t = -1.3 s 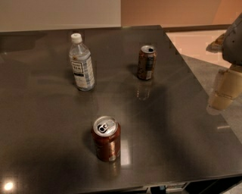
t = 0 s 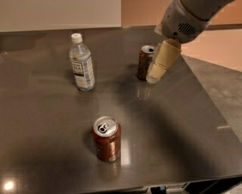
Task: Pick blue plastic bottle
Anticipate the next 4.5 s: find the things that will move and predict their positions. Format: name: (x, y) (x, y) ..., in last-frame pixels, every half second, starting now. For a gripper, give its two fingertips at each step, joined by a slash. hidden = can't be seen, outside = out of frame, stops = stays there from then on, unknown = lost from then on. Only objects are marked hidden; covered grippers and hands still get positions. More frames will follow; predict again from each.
clear plastic tea bottle: (82, 64) (82, 64) (82, 64) (82, 64) (82, 64) (82, 64) (83, 61) (86, 54) (87, 40) (87, 30)
robot gripper: (151, 81)/(156, 30) (122, 77)/(130, 29) (93, 72)/(105, 29) (80, 75)/(91, 34) (73, 76)/(84, 37) (74, 68)/(81, 46) (76, 61)/(82, 45) (79, 52)/(84, 38) (81, 39)/(86, 24) (82, 29)/(86, 14)

